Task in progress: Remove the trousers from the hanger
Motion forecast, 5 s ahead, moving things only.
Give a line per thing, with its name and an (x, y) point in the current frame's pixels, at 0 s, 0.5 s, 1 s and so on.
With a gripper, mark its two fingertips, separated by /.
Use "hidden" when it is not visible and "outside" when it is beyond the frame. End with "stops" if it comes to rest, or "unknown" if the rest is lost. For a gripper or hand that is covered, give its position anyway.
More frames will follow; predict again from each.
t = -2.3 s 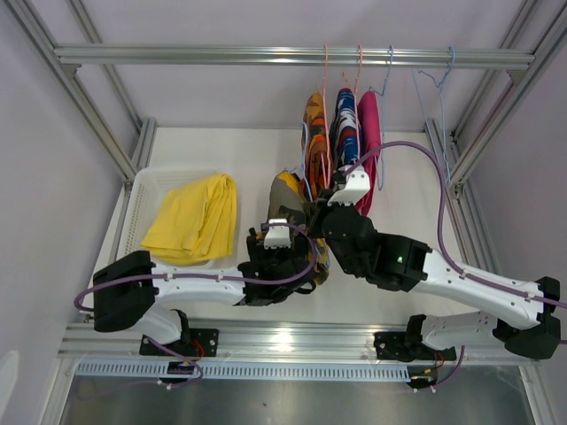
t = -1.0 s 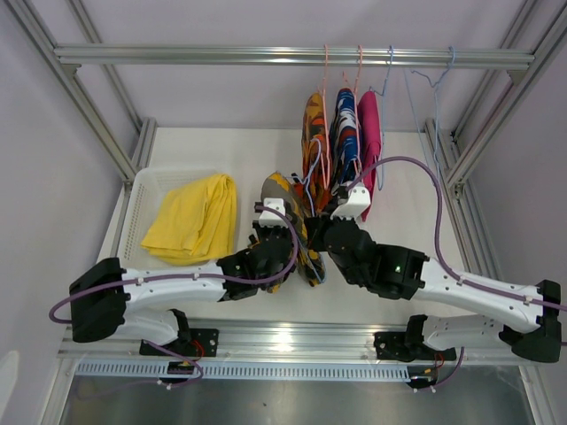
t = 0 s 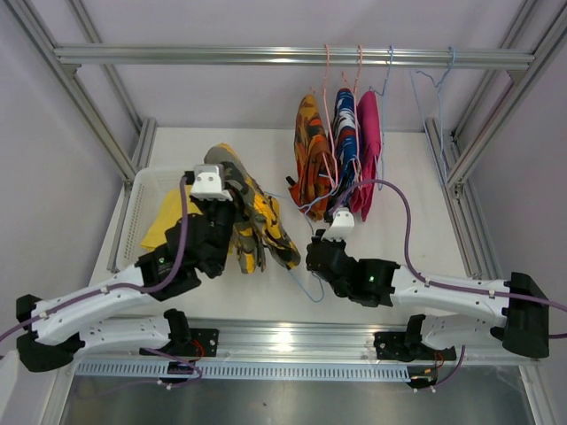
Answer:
grey and yellow camouflage trousers: (249, 212) (205, 220) (185, 217) (145, 228) (134, 237) (141, 253) (164, 255) (186, 229) (197, 217) stops
blue wire hanger: (300, 231) (290, 236) (290, 239) (291, 243) (293, 247) (309, 258) (316, 261) (323, 263) (326, 265) (328, 263) (342, 248)
left gripper: (219, 176)/(228, 179) (159, 190)/(165, 196) (130, 196)/(136, 203) (100, 204)/(107, 210) (86, 218)/(93, 224) (101, 227)/(108, 233) (152, 222)/(159, 229) (187, 181)/(194, 187) (200, 172)/(207, 178) (193, 181)/(204, 192) (179, 161)/(203, 189)
right gripper: (313, 240)/(318, 237) (313, 246)/(318, 243) (311, 248)/(317, 245) (315, 250)/(320, 247) (318, 252)/(323, 250) (326, 256)/(332, 253) (334, 263)/(340, 261) (343, 267)/(348, 265) (346, 271)/(351, 268) (347, 271)/(353, 268) (356, 255)/(362, 252)

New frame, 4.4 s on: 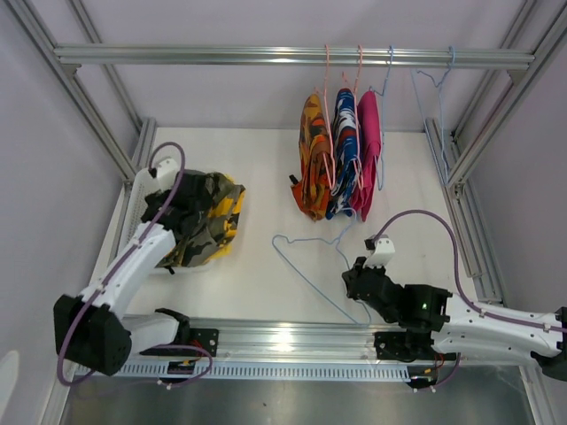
blue wire hanger: (325, 267) (339, 251) (347, 240) (326, 238) (305, 237) (321, 229) (335, 225) (380, 188) (431, 146) (465, 144) (445, 157)
orange camouflage trousers: (313, 158) (313, 158) (313, 158) (309, 164) (305, 171) (308, 162) (310, 157) stops
pink wire hanger: (326, 117) (326, 117) (326, 117) (319, 118) (311, 119) (315, 117) stops
left gripper: (196, 185)/(205, 193) (182, 165)/(203, 189) (175, 158)/(202, 193) (176, 172)/(202, 205) (177, 185)/(202, 217) (176, 187)/(202, 219) stops
right gripper: (346, 274)/(351, 271) (354, 258)/(360, 255) (358, 248)/(364, 244) (337, 248)/(344, 245) (317, 248)/(323, 245) (332, 241)/(338, 239) (348, 239)/(354, 236) (394, 203)/(400, 201) (447, 164)/(454, 163) (477, 160)/(484, 159) (459, 179)/(466, 177)

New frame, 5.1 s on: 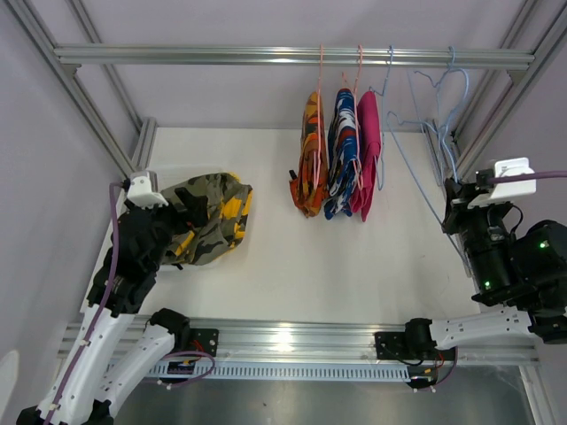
blue wire hanger: (436, 159) (437, 166) (444, 159) (435, 159) (427, 160) (428, 165) (431, 174) (439, 194) (441, 193) (446, 166) (439, 132)
blue wire hanger: (431, 115) (432, 115) (440, 113) (435, 111) (427, 108) (405, 99) (390, 94) (390, 99) (387, 101) stops
right gripper: (452, 183)/(459, 182) (437, 180)/(444, 180) (433, 165)/(440, 165) (421, 164)/(428, 164) (412, 163)/(419, 163) (420, 164)/(427, 164) (429, 172)/(436, 172) (442, 199)/(448, 198) (440, 199)/(446, 197) (440, 162)/(446, 160) (441, 130)/(447, 128)

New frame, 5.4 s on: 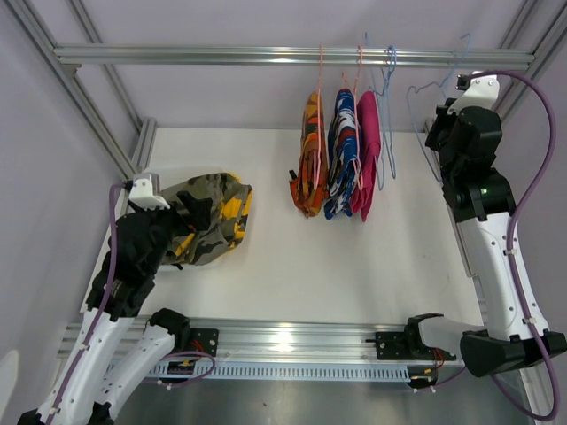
blue wire hanger: (435, 112) (437, 105) (437, 101) (438, 104) (439, 104) (435, 109) (432, 113) (430, 117) stops
right gripper: (440, 109)/(447, 107) (433, 103)/(439, 102) (431, 103)/(437, 102) (431, 100)/(438, 99) (434, 96)/(441, 95) (431, 98)/(438, 97) (429, 102)/(437, 102) (431, 105)/(441, 106) (448, 105)/(463, 107) (430, 95)/(447, 98) (402, 85)/(420, 87)

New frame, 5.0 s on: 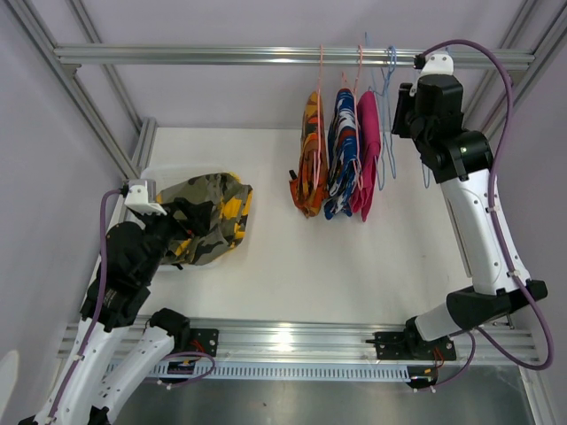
blue wire hanger: (383, 104) (383, 104) (385, 102) (388, 100) (396, 93) (408, 92) (410, 95) (409, 107) (408, 116) stops
right gripper: (402, 85)/(420, 87) (393, 84)/(410, 85) (389, 90)/(401, 92) (386, 95)/(392, 95) (396, 87)/(403, 87) (408, 86)/(414, 86) (411, 87)/(417, 87) (407, 88)/(419, 89) (408, 87)/(425, 89) (415, 92)/(432, 92) (373, 107)/(389, 90)

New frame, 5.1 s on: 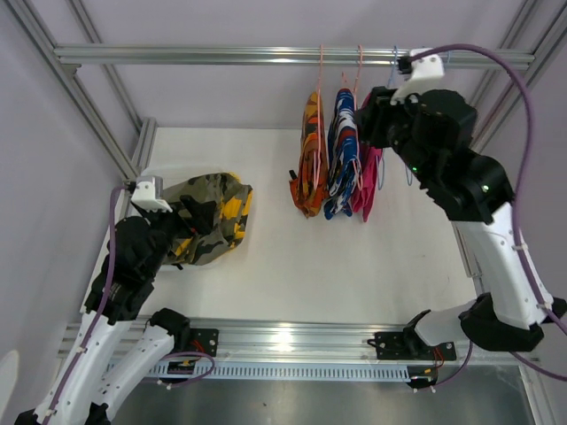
orange camouflage trousers: (310, 157) (310, 157) (310, 157) (309, 157) (307, 157) (302, 161) (298, 154) (277, 162) (259, 181) (270, 185) (279, 188)
pink wire hanger: (318, 116) (318, 116) (318, 116) (322, 117) (321, 117) (316, 118) (305, 110) (286, 125) (270, 150) (271, 153) (273, 156)
left gripper: (184, 197)/(207, 232) (185, 196)/(208, 232) (185, 196)/(208, 231) (185, 196)/(208, 231) (185, 196)/(208, 231) (185, 196)/(209, 231) (186, 196)/(209, 230) (196, 202)/(214, 236) (214, 212)/(226, 245) (240, 219)/(248, 251) (261, 225)/(266, 256)
right gripper: (361, 111)/(377, 89) (318, 98)/(336, 98) (307, 109)/(325, 108) (311, 129)/(328, 111) (310, 129)/(327, 119) (311, 127)/(318, 123) (301, 117)/(308, 112) (280, 132)/(287, 128) (261, 156)/(267, 153) (262, 160)/(268, 157) (262, 163)/(268, 160)

